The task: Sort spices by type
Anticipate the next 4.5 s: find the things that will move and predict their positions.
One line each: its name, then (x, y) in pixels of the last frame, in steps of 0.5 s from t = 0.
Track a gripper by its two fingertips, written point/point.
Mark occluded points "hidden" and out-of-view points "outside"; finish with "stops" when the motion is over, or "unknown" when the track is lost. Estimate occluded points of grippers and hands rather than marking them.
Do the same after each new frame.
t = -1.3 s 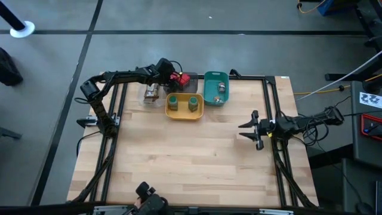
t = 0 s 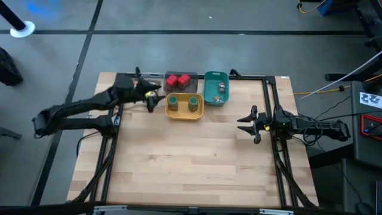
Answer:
robot's left gripper: (161, 86)/(165, 95) (161, 104)/(162, 113) (157, 108)/(158, 118) (154, 106)/(154, 117) (151, 108)/(152, 119) stops

